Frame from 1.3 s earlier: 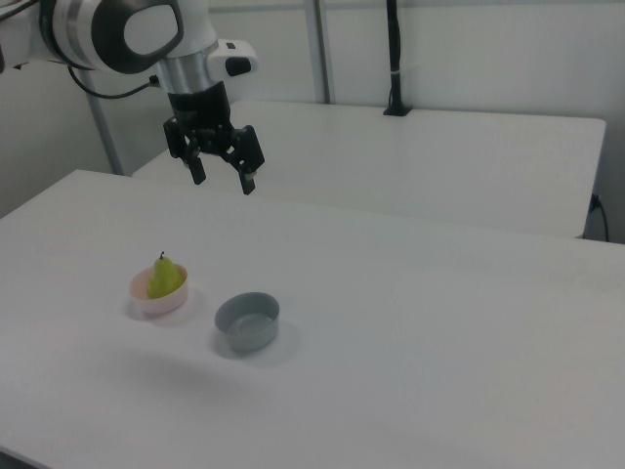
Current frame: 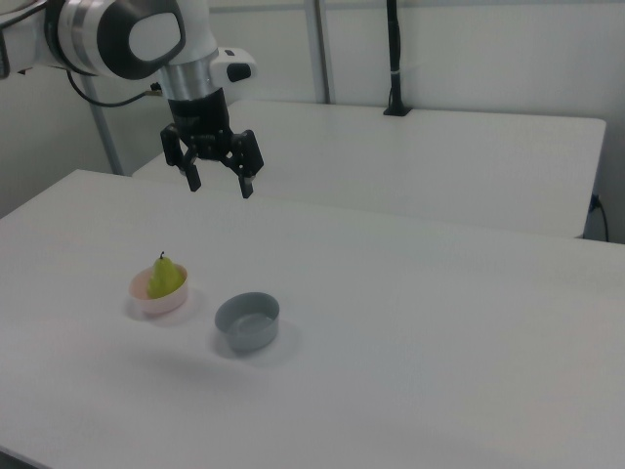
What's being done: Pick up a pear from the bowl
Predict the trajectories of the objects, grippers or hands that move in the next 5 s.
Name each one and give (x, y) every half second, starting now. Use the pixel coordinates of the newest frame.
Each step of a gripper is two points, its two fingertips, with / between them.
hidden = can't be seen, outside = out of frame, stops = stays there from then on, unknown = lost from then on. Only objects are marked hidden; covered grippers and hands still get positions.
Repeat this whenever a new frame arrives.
green pear: (164, 279) (164, 279) (164, 279) (164, 279) (164, 279) (164, 279) (165, 271) (168, 255) (175, 238) (210, 206) (255, 213)
gripper: (248, 196)/(200, 191) (217, 201)/(166, 203) (180, 214)/(131, 217) (164, 240)/(120, 239) (176, 256)/(134, 255) (180, 274)/(139, 274) (178, 279)/(151, 280) (181, 273)/(154, 274) (189, 235)/(161, 236) (221, 205)/(192, 204) (261, 185)/(230, 182)

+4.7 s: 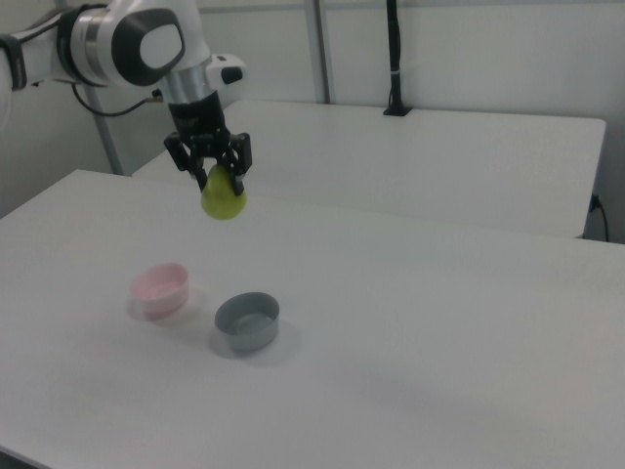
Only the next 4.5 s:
green pear: (223, 194) (272, 223) (320, 252) (352, 283) (360, 318) (364, 335) stops
gripper: (239, 193)/(209, 192) (281, 191)/(248, 190) (343, 225)/(307, 226) (378, 286)/(344, 284) (382, 329)/(349, 326) (381, 333)/(347, 329) (366, 282)/(317, 274) (312, 217)/(262, 209) (258, 186)/(211, 175) (247, 185)/(200, 176)

